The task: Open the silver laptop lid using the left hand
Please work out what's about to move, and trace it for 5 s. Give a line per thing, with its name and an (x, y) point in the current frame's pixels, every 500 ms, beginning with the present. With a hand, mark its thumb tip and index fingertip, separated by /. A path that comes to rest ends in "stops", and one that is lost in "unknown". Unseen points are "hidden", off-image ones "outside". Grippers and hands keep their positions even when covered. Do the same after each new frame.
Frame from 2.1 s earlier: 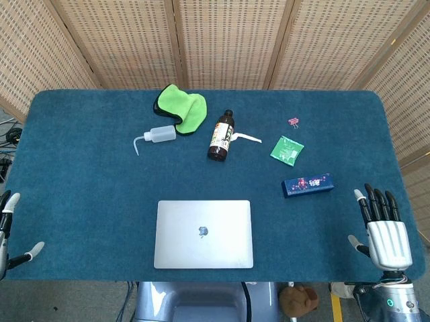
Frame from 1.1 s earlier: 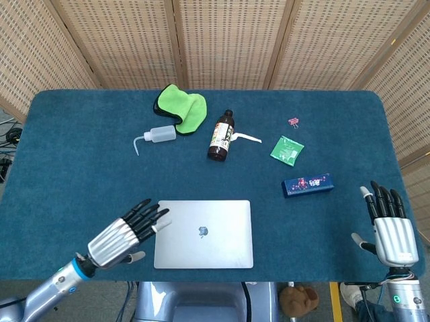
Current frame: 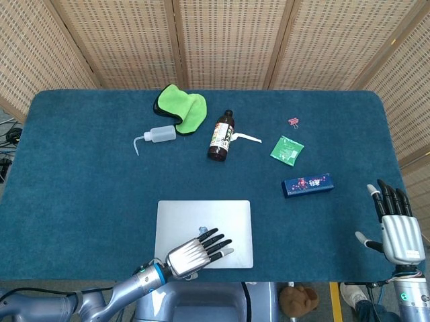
silver laptop: (204, 234) (204, 233) (206, 227) (207, 218) (208, 204) (209, 198) (208, 196) stops
left robot hand: (196, 275)/(233, 250) (201, 271)/(235, 246) (205, 264)/(236, 244) (205, 252)/(234, 233) (205, 231)/(233, 208) (207, 218)/(232, 193) (205, 214)/(230, 188) (203, 212)/(227, 184) (202, 210)/(225, 182) (200, 207)/(222, 179) (191, 201)/(212, 171)
right robot hand: (357, 233)/(369, 186) (357, 233)/(369, 185) (357, 233)/(369, 185) (356, 234)/(367, 186) (346, 233)/(349, 190) (320, 231)/(311, 203) (291, 232)/(277, 221) (275, 236)/(258, 222) (261, 240)/(245, 225) (256, 242)/(240, 228) (257, 242)/(240, 228)

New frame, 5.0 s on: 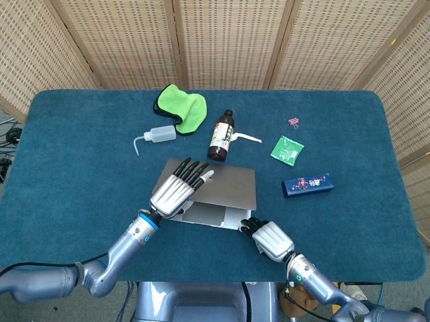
silver laptop: (206, 194) (207, 195) (208, 194) (209, 190) (211, 184) (212, 179) stops
left robot hand: (191, 202)/(213, 172) (183, 189)/(202, 155) (181, 172)/(195, 136) (185, 155)/(198, 120) (182, 142)/(194, 106) (178, 132)/(189, 96) (177, 128)/(187, 92) (175, 124)/(184, 87) (170, 125)/(180, 87) (146, 124)/(153, 82) (66, 172)/(49, 119)
right robot hand: (257, 242)/(240, 228) (257, 242)/(240, 229) (258, 243)/(241, 229) (259, 243)/(241, 230) (260, 245)/(242, 232) (259, 245)/(242, 232) (258, 246)/(239, 233) (260, 246)/(241, 233) (262, 241)/(243, 226) (290, 214)/(271, 194) (342, 206)/(339, 169)

